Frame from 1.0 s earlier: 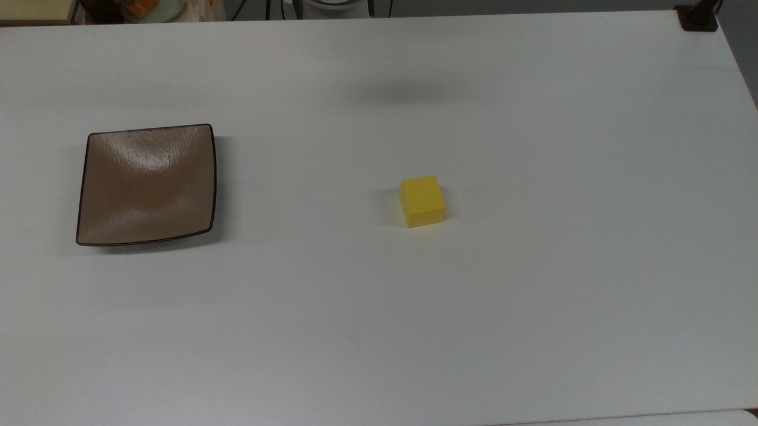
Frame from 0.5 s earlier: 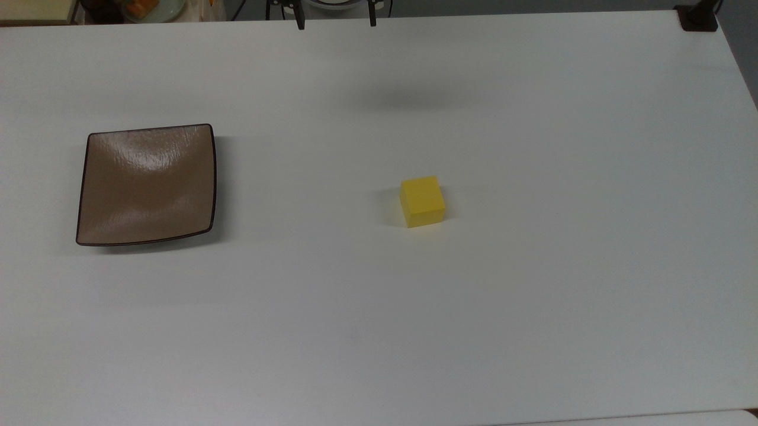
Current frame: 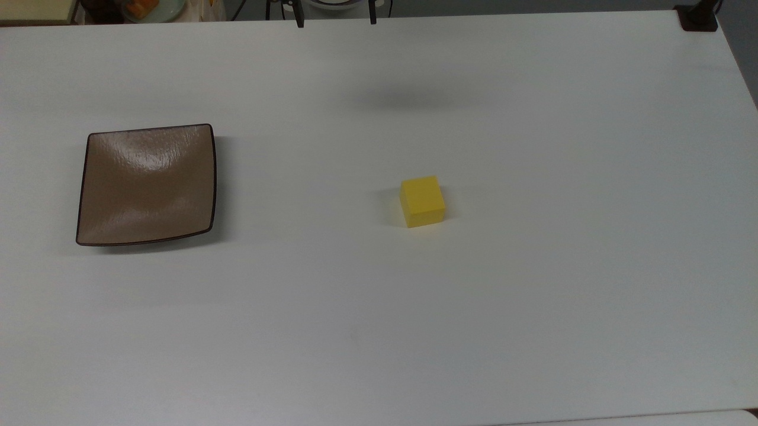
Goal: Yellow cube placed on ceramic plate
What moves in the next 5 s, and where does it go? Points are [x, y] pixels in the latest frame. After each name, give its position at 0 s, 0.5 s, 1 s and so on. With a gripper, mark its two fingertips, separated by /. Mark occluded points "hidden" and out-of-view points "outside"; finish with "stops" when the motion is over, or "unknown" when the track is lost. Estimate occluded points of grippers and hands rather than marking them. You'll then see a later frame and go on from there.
gripper: [304, 24]/[370, 21] [326, 56]/[394, 51] [374, 132]/[436, 122] [392, 169]/[452, 159] [402, 181]/[459, 171] [409, 196]/[462, 186] [399, 196]/[449, 188] [400, 203]/[448, 195] [400, 204]/[444, 196] [406, 205]/[437, 199] [404, 199]/[435, 194]

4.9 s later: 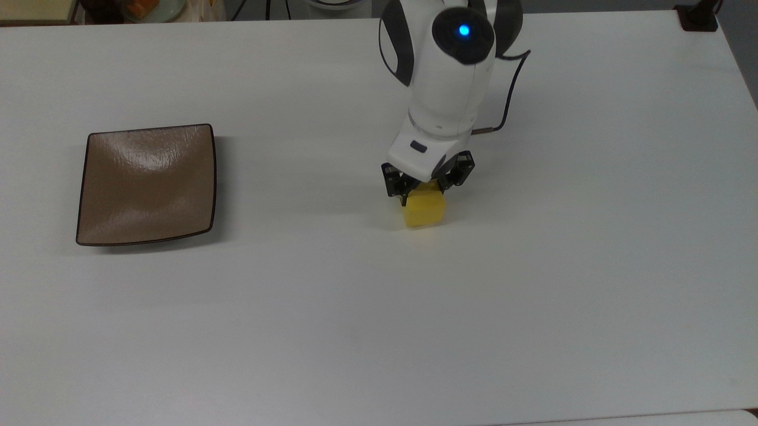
yellow cube: [423, 201] [403, 141] [332, 66] [245, 45] [173, 62] [153, 127] [149, 168] [148, 179] [147, 187] stops
gripper: [405, 202]/[436, 197] [384, 144]/[421, 140] [315, 64]/[356, 55] [225, 51]/[266, 40] [145, 62]/[186, 52] [132, 137]/[170, 130] [132, 173]/[168, 166] [136, 190]/[170, 184] [119, 186]/[166, 179] [106, 135]/[171, 129] [162, 20]/[231, 17]

